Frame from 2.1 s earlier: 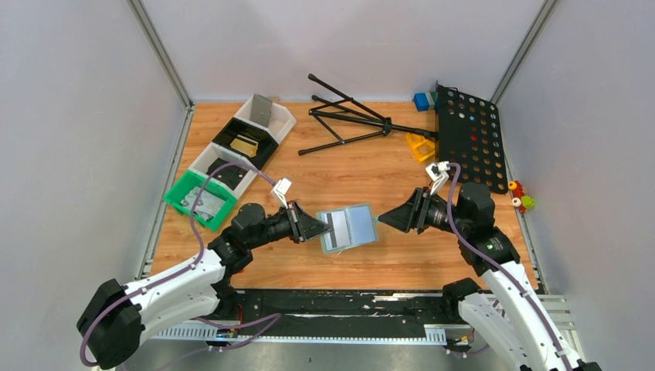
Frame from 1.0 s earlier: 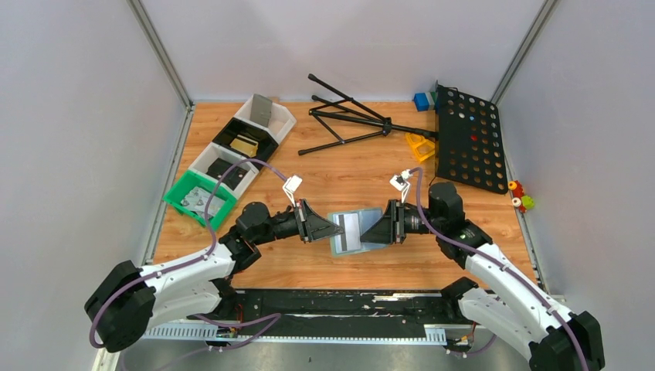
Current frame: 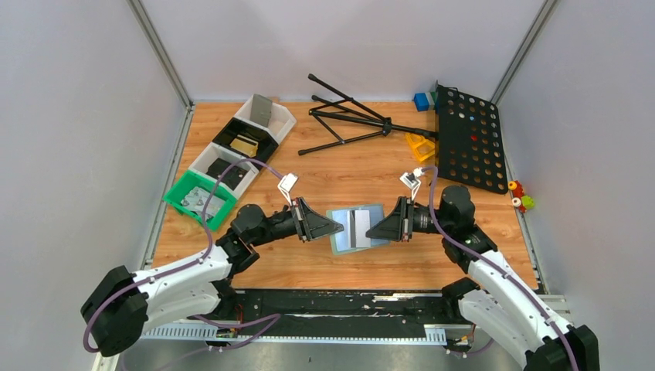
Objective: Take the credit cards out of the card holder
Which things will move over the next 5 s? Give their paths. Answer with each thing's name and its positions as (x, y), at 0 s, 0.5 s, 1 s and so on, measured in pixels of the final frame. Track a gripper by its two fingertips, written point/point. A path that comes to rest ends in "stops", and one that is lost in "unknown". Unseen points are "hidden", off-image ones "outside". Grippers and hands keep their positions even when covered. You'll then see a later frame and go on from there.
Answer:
green card holder: (358, 229) (343, 234) (335, 243) stops
white card with black stripe: (359, 229) (369, 232) (371, 233) (366, 230) (361, 230) (360, 231) (355, 231) (300, 202) (231, 203) (211, 206) (211, 206)
robot's left gripper: (342, 226)/(342, 226) (333, 231)/(334, 230) (307, 236)/(322, 235) (329, 229)/(339, 230) (348, 228)/(351, 229) (351, 229)/(352, 230) (352, 230)/(352, 230) (314, 207)/(314, 207) (214, 192)/(214, 192) (203, 192)/(203, 192) (194, 203)/(202, 189)
robot's right gripper: (366, 234)/(366, 234) (376, 237)/(376, 237) (379, 239)/(379, 239) (374, 232)/(374, 232) (369, 234)/(369, 234) (368, 236)/(368, 236) (365, 238)/(365, 238) (366, 240)/(370, 239) stops

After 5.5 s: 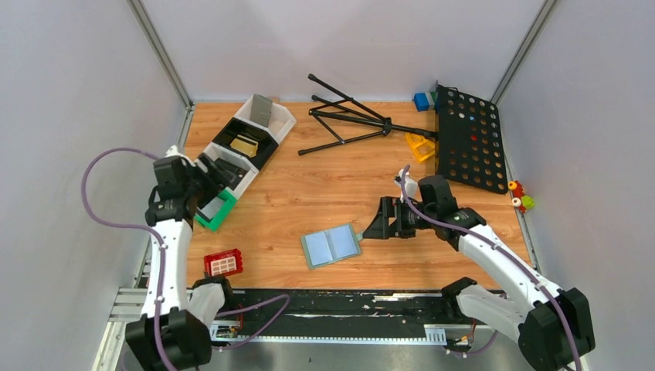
robot's left gripper: (217, 192)/(233, 175) (268, 231)/(286, 224) (291, 251)/(308, 246) (306, 252)/(317, 248) (320, 241)/(324, 238) (301, 241)/(313, 237) (296, 261)/(309, 257) (308, 256)/(314, 253) (315, 248)/(318, 246) (308, 248)/(313, 246) (296, 250)/(302, 248)
robot's right gripper: (364, 235)/(382, 234) (360, 235)/(378, 233) (353, 234)/(366, 232) (349, 235)/(356, 233) (351, 241)/(353, 240) (350, 239)/(350, 239) (346, 240)/(346, 240) (336, 241)/(336, 241) (333, 243)/(334, 243) (328, 246)/(340, 246) (316, 254)/(327, 251)

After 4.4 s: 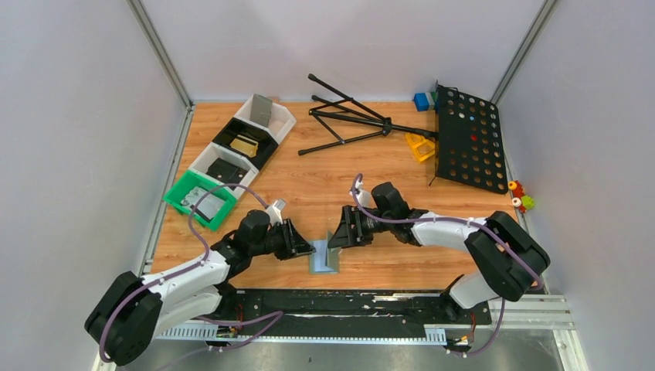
green card holder: (324, 255) (323, 256) (322, 254) (321, 252) (321, 252) (321, 250) (330, 229) (333, 219) stops
robot's left gripper: (311, 251)/(315, 248) (296, 249)/(302, 247) (293, 250)/(300, 247) (276, 247)/(286, 244) (291, 253)/(301, 251) (289, 255)/(299, 253) (270, 230)/(289, 227) (254, 197)/(283, 199) (217, 193)/(247, 187) (214, 195)/(242, 190) (218, 189)/(246, 186)
robot's right gripper: (328, 246)/(339, 246) (319, 253)/(330, 249) (311, 257)/(323, 254) (322, 249)/(335, 246) (323, 250)/(335, 248) (329, 248)/(329, 248) (340, 216)/(345, 216) (357, 182)/(380, 180) (408, 179)/(437, 180) (425, 185)/(454, 184) (427, 184)/(456, 184)

